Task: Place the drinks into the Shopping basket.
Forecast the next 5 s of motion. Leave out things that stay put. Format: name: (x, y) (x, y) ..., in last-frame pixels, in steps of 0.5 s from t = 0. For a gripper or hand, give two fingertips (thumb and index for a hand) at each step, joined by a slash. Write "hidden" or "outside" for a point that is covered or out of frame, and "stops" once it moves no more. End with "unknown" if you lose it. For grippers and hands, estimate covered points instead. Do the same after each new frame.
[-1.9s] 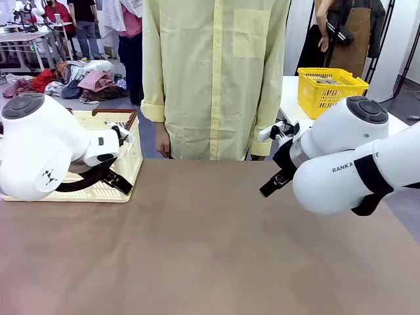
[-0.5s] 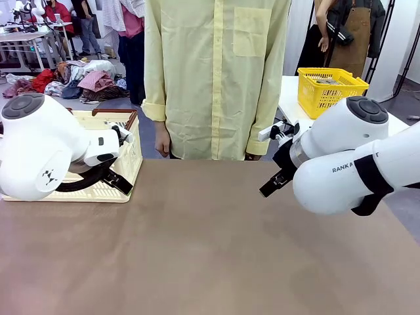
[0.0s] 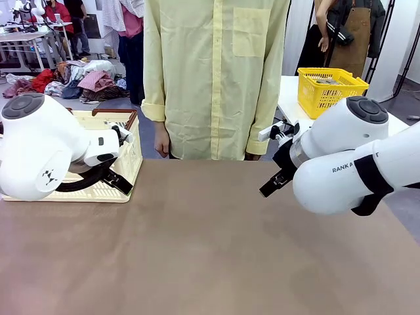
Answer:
green and white soda can: (322, 94) (322, 94) (322, 94) (322, 94) (322, 94) (322, 94) (322, 91) (327, 74) (331, 56) (327, 61) (275, 134)
hand on the left: (166, 152)/(165, 157) (165, 152)/(164, 156) (165, 152)/(163, 156) (165, 152)/(164, 156) (173, 154)/(170, 157) (198, 157)/(192, 160) (225, 155)/(220, 159) (223, 156)/(218, 159) (220, 156)/(215, 159) (201, 155)/(197, 158) (168, 145)/(165, 149)
hand on the right: (247, 158)/(250, 162) (246, 157)/(249, 161) (247, 157)/(249, 161) (247, 156)/(250, 160) (251, 151)/(254, 154) (263, 126)/(266, 128) (296, 66)/(302, 63) (309, 56)/(317, 51) (322, 46)/(332, 39) (321, 52)/(336, 48) (270, 120)/(287, 125)
robot's left gripper: (127, 193)/(106, 179) (142, 223)/(122, 212) (72, 171)/(73, 180) outside outside outside stops
robot's right gripper: (285, 178)/(264, 193) (269, 207)/(250, 218) (315, 204)/(328, 203) outside outside outside stops

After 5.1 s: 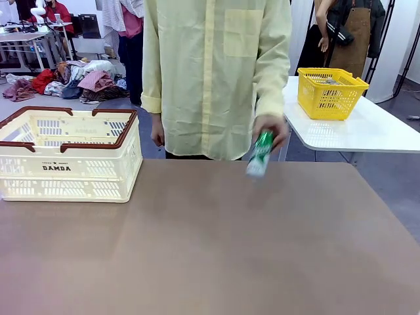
green and white soda can: (261, 154) (224, 206) (216, 216) stops
green and white soda can: (330, 96) (330, 96) (330, 96) (330, 96) (330, 96) (330, 96) (330, 96) (330, 96) (330, 96) (330, 96) (335, 85)
hand on the left: (163, 142)/(160, 146) (152, 135)/(151, 138) (152, 134)/(151, 138) (163, 140)/(161, 144) (176, 143)/(173, 147) (181, 142)/(178, 146) (177, 140)/(173, 145) (178, 139)/(174, 143) (202, 150)/(198, 154) outside outside
hand on the right: (256, 138)/(272, 146) (213, 194)/(233, 195) (203, 204)/(226, 208) (229, 172)/(242, 177) (255, 152)/(256, 155) (260, 154)/(262, 158) (260, 148)/(262, 152) (252, 141)/(255, 145) (258, 123)/(262, 127) (300, 89)/(307, 93) (331, 64)/(340, 65)
robot's left gripper: outside outside outside outside outside outside (151, 158)/(122, 171) (186, 178)/(154, 183) (181, 175)/(149, 183) (221, 157)/(186, 172) (237, 184)/(202, 190)

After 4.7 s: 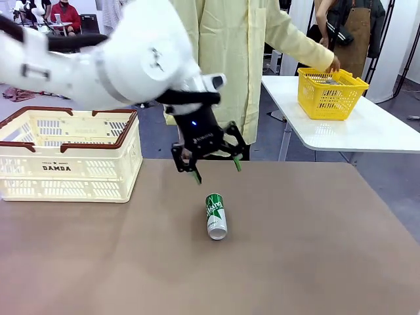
green and white soda can: (330, 96) (338, 78) (345, 59) (343, 53) (303, 96) (273, 146) (263, 185) (266, 187) stops
hand on the right: (327, 72)/(335, 74) (334, 59)/(343, 58) (340, 46)/(352, 43) (337, 43)/(352, 39) (296, 83)/(314, 86) (267, 128)/(281, 137) (258, 165)/(268, 178) (260, 168)/(271, 181) (270, 157)/(286, 168) (294, 135)/(300, 139) (262, 151)/(265, 155)
robot's left gripper: (237, 165)/(200, 178) (235, 188)/(202, 193) (233, 210)/(202, 214) (227, 218)/(197, 221) (242, 190)/(212, 196) (192, 164)/(163, 178) (82, 142)/(77, 161) (30, 154)/(44, 170) (60, 159)/(66, 175) (152, 156)/(134, 180) (217, 162)/(185, 176)

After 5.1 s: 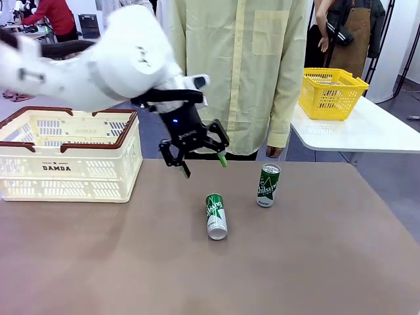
green and white soda can: (216, 217) (216, 217) (216, 217) (216, 217) (216, 217) (216, 216) (214, 211) (204, 191) (194, 170) (186, 161) (143, 130)
hand on the left: outside (186, 148)/(182, 152) outside outside outside outside outside outside (174, 147)/(171, 152) (174, 148)/(171, 152) outside
hand on the right: (267, 154)/(270, 157) (269, 155)/(273, 157) (272, 154)/(276, 157) (262, 152)/(266, 155) (252, 150)/(255, 153) (247, 150)/(250, 153) (245, 152)/(249, 154) (245, 152)/(249, 155) (245, 153)/(249, 156) (248, 152)/(251, 155) (249, 154)/(253, 157)
robot's left gripper: (223, 164)/(190, 175) (238, 200)/(206, 203) (230, 211)/(199, 215) (230, 220)/(200, 223) (230, 221)/(202, 223) (224, 222)/(206, 223) (224, 219)/(207, 220) (213, 185)/(192, 184) (208, 177)/(186, 175) (209, 182)/(187, 179) (160, 133)/(140, 133)

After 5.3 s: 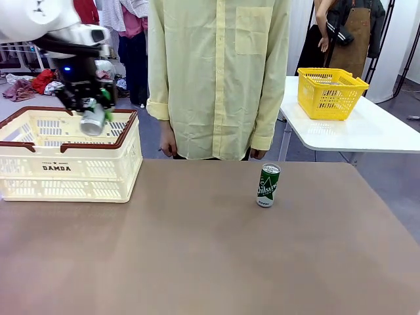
green and white soda can: (96, 113) (71, 119) (67, 121) (68, 120) (70, 124) (77, 142) (81, 157) (81, 163) (81, 167) hidden hidden
robot's left gripper: (110, 120)/(91, 122) (77, 129)/(57, 131) (78, 131)/(59, 133) (79, 131)/(60, 133) (81, 131)/(63, 132) (87, 148)/(71, 149) (90, 160)/(74, 161) (91, 165)/(75, 166) (95, 161)/(69, 162) (90, 144)/(65, 146) (55, 93)/(32, 107)

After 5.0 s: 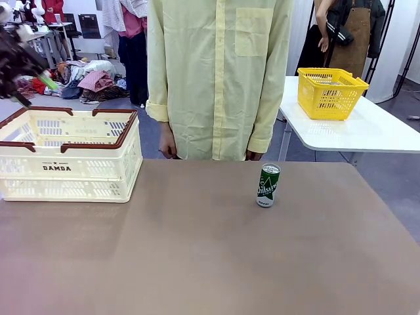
hand on the left: (174, 154)/(170, 158) (174, 154)/(170, 158) (175, 154)/(171, 158) (175, 154)/(171, 158) (176, 154)/(172, 158) (177, 154)/(173, 158) (180, 155)/(176, 158) (199, 156)/(193, 159) (221, 156)/(216, 160) stops
hand on the right: (247, 157)/(250, 160) (247, 157)/(250, 160) (247, 157)/(250, 160) (247, 157)/(251, 160) (248, 156)/(251, 160) (248, 156)/(252, 159) (251, 153)/(254, 157) (259, 145)/(261, 148) outside outside outside
robot's left gripper: (55, 93)/(32, 107) outside outside outside outside outside (3, 106)/(1, 136) outside stops
robot's right gripper: outside outside outside outside outside outside outside outside (379, 210)/(377, 215) (375, 202)/(370, 203) (302, 181)/(275, 182)

